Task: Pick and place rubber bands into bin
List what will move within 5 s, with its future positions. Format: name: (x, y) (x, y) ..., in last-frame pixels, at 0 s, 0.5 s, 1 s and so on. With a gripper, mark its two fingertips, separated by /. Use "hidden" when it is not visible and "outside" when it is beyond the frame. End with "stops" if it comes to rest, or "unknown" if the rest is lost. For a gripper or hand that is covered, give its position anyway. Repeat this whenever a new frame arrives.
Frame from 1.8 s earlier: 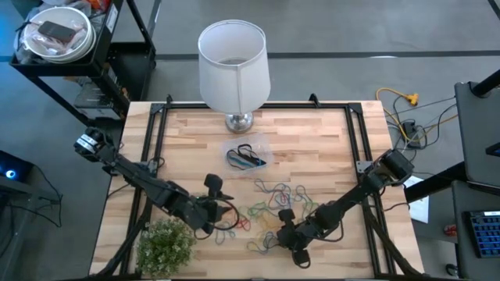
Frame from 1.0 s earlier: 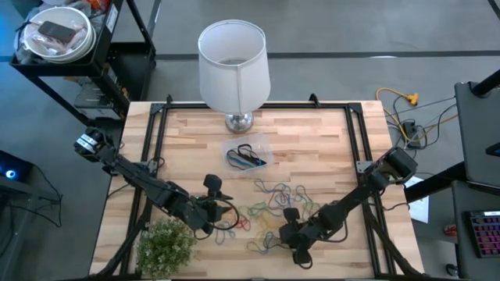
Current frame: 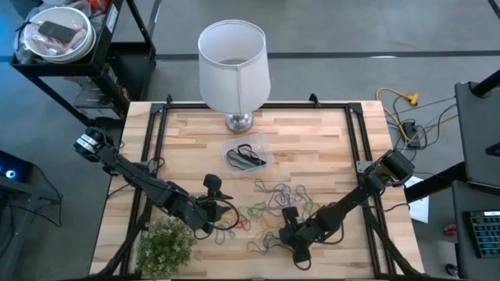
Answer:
black rubber band: (278, 243) (272, 239) (262, 199) (248, 167) (238, 154) (240, 152) stops
robot's left gripper: (232, 198)/(231, 206) (231, 200)/(229, 208) (227, 199)/(225, 207) (221, 196)/(220, 204) (219, 195)/(219, 203) (219, 195)/(219, 203) (219, 195)/(219, 203) (219, 197)/(218, 206) (236, 202)/(234, 210) (244, 201)/(242, 209) (245, 202)/(243, 210)
robot's right gripper: (282, 238)/(282, 238) (275, 228)/(275, 227) (264, 195)/(264, 195) (254, 157)/(254, 157) (245, 141)/(245, 140) (246, 142)/(246, 142) (245, 149)/(246, 143) (257, 176)/(256, 169) (274, 212)/(272, 206) (287, 239)/(285, 234) (293, 247)/(291, 243)

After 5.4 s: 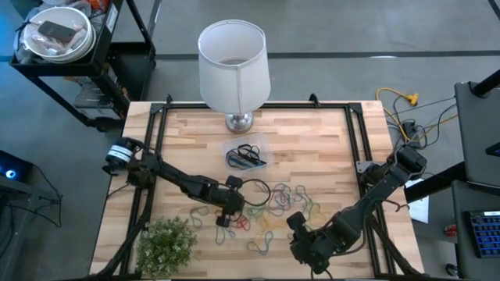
green rubber band: (253, 212) (249, 206) (248, 183) (247, 158) stops
robot's left gripper: (243, 205)/(242, 208) (248, 196)/(248, 196) (244, 161)/(244, 161) (242, 146)/(242, 146) (241, 143)/(241, 145) (240, 147)/(241, 153) (239, 169)/(239, 176) (238, 172)/(238, 179) stops
robot's right gripper: (293, 247)/(291, 244) (293, 247)/(291, 244) (293, 247)/(291, 244) (293, 247)/(291, 244) (293, 246)/(291, 243) (291, 231)/(290, 228) (302, 206)/(302, 204) (306, 207)/(306, 205) stops

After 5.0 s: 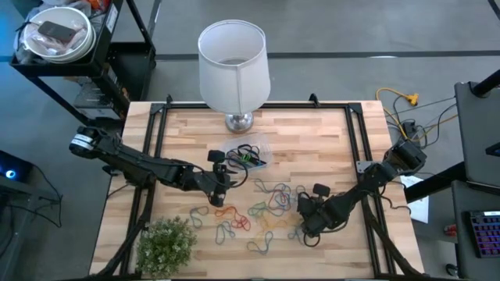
robot's left gripper: (237, 173)/(237, 180) (237, 173)/(237, 180) (229, 173)/(229, 180) (224, 173)/(224, 180) (223, 174)/(224, 181) (224, 174)/(225, 181) (224, 175)/(225, 181) (221, 190)/(220, 197) (212, 196)/(211, 203) (208, 201)/(206, 207) (207, 203)/(205, 209)
robot's right gripper: (307, 210)/(308, 207) (306, 208)/(306, 208) (290, 199)/(290, 199) (269, 174)/(269, 174) (254, 157)/(254, 157) (249, 148)/(249, 148) (249, 153)/(250, 147) (262, 176)/(260, 169) (275, 210)/(272, 203) (284, 229)/(280, 223) (285, 231)/(281, 225)

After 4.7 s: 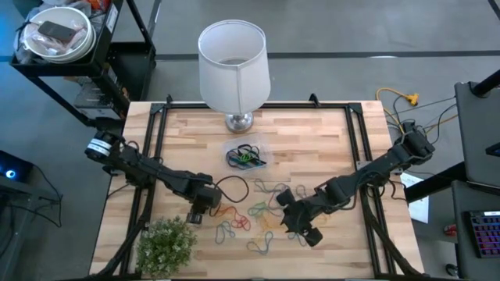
robot's left gripper: (207, 202)/(205, 209) (207, 202)/(206, 208) (210, 197)/(208, 204) (213, 179)/(212, 185) (212, 186)/(211, 192) (211, 191)/(211, 191) (211, 187)/(211, 187) stops

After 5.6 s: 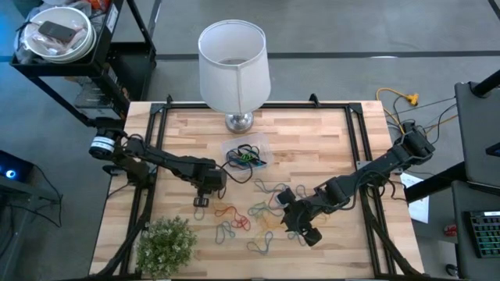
gray rubber band: (200, 210) (201, 208) (203, 203) (218, 193) (231, 180) (241, 165) (243, 159) (240, 159) stops
robot's left gripper: (209, 187)/(209, 187) (215, 184)/(215, 184) (219, 181)/(219, 181) (230, 181)/(230, 181) (245, 168)/(245, 168) (249, 143)/(249, 143) (243, 138)/(243, 138) (238, 143)/(238, 143) (237, 141)/(238, 148) (235, 171)/(235, 177) (231, 197)/(229, 204)
robot's right gripper: (286, 230)/(282, 224) (286, 230)/(282, 224) (286, 230)/(282, 224) (286, 230)/(282, 224) (286, 230)/(282, 224) (286, 230)/(282, 224) (287, 230)/(283, 224) (287, 230)/(283, 224) (287, 230)/(284, 223) (291, 220)/(289, 214) (294, 218)/(293, 212)

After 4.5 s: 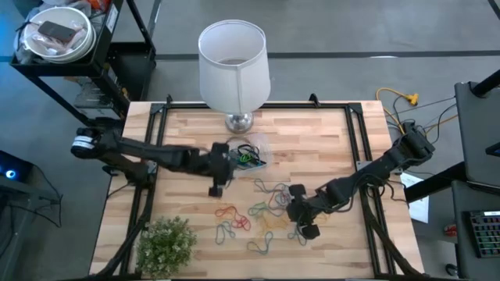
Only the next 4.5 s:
gray rubber band: (293, 195) (293, 195) (293, 195) (293, 195) (293, 195) (293, 195) (293, 195) (293, 195) (278, 178) (263, 158)
robot's left gripper: (235, 171)/(235, 177) (231, 197)/(229, 204) (231, 195)/(229, 202) (231, 195)/(229, 202) (231, 195)/(229, 202) (230, 195)/(228, 202) (230, 195)/(228, 202) (230, 195)/(228, 202) stops
robot's right gripper: (291, 220)/(289, 214) (294, 218)/(293, 212) (290, 209)/(290, 202) (292, 204)/(292, 198) (290, 203)/(290, 197) (291, 201)/(291, 200) (292, 198)/(292, 198) (292, 192)/(292, 192) (275, 175)/(275, 175) (262, 149)/(262, 149)

